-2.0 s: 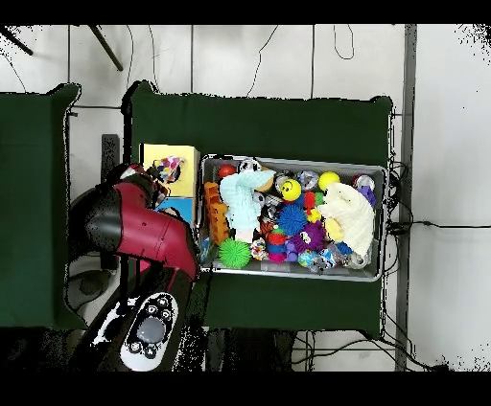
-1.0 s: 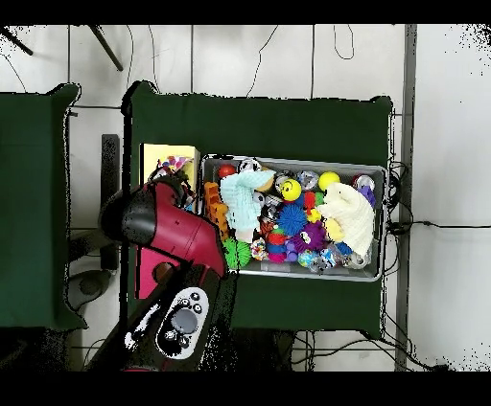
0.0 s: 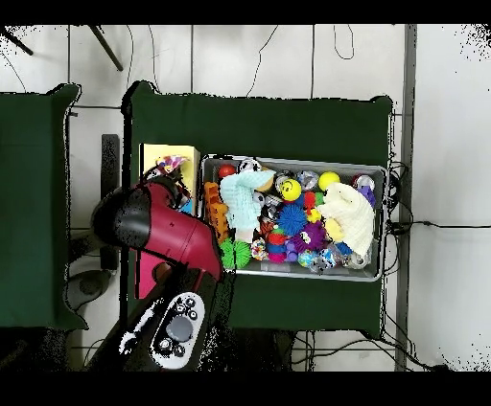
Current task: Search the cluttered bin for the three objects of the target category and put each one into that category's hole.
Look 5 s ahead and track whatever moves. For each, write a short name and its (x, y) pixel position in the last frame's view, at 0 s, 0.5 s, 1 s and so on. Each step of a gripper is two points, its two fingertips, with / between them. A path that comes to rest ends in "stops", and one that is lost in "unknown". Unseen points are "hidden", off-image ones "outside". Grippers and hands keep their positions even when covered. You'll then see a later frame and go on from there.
gripper: (182, 174)/(182, 174) (180, 175)/(180, 175) (180, 172)/(180, 172) (173, 163)/(173, 163) (171, 159)/(171, 159) (171, 166)/(171, 166) (173, 176)/(173, 176) (179, 175)/(179, 175) (192, 171)/(192, 171) (231, 178)/(231, 178) (253, 199)/(253, 199)

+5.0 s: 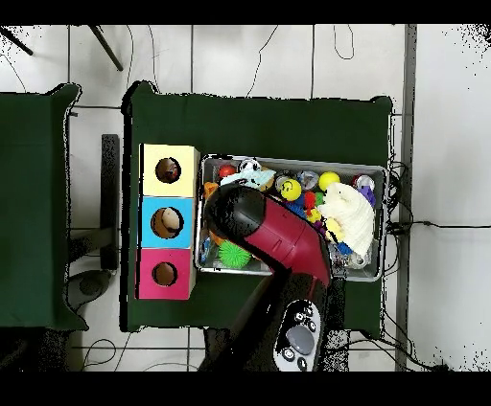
gripper: (253, 199)/(253, 199) (242, 217)/(242, 217) (231, 234)/(231, 234) (228, 253)/(228, 253) (249, 260)/(249, 260) (266, 263)/(266, 263) (257, 262)/(269, 272) (253, 255)/(266, 264) (253, 253)/(266, 261) (248, 261)/(261, 268) (247, 266)/(261, 272)

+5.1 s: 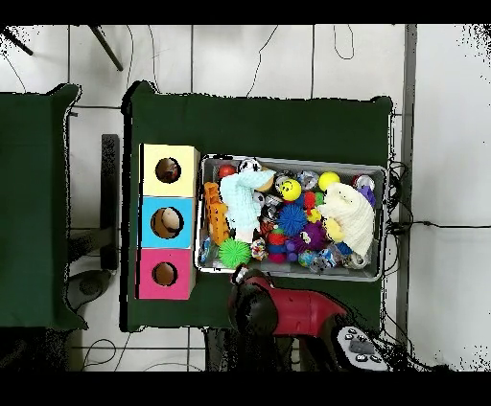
gripper: (249, 266)/(262, 273) (255, 263)/(269, 270) (260, 252)/(273, 258) (260, 247)/(273, 254) (253, 251)/(266, 256) (250, 250)/(263, 255) (257, 250)/(257, 250) (258, 249)/(258, 249) (263, 245)/(263, 245) (270, 240)/(270, 240) (274, 237)/(274, 237)

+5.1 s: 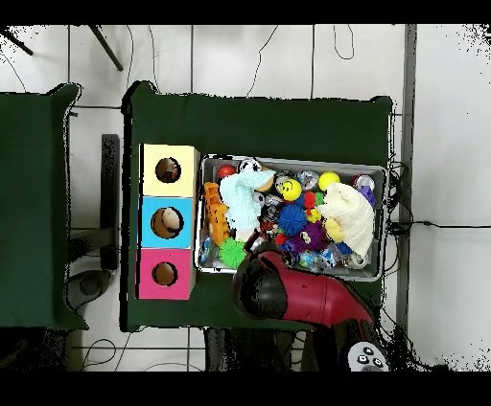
gripper: (274, 237)/(274, 237) (257, 236)/(257, 236) (237, 211)/(237, 211) (222, 192)/(222, 192) (217, 170)/(217, 170) (210, 148)/(210, 148) (198, 133)/(198, 133) (182, 139)/(182, 139) (164, 147)/(164, 147) (163, 152)/(163, 152) (172, 160)/(172, 160)

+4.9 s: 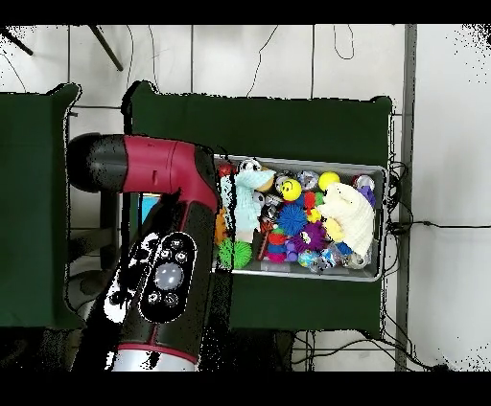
gripper: (168, 156)/(168, 156) (189, 166)/(189, 166) (200, 165)/(200, 165) (198, 167)/(198, 167) (185, 168)/(185, 168) (170, 169)/(170, 169) (160, 167)/(165, 172) (158, 164)/(170, 176) (167, 169)/(168, 170) stops

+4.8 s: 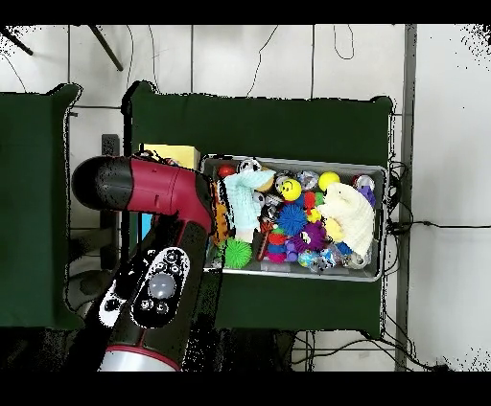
gripper: (171, 170)/(171, 170) (173, 172)/(173, 172) (179, 176)/(179, 176) (179, 172)/(180, 173) (173, 165)/(182, 175) (176, 168)/(176, 168) (170, 163)/(170, 163) (164, 162)/(164, 162) (172, 153)/(172, 153) (208, 161)/(208, 161) (248, 176)/(248, 176)

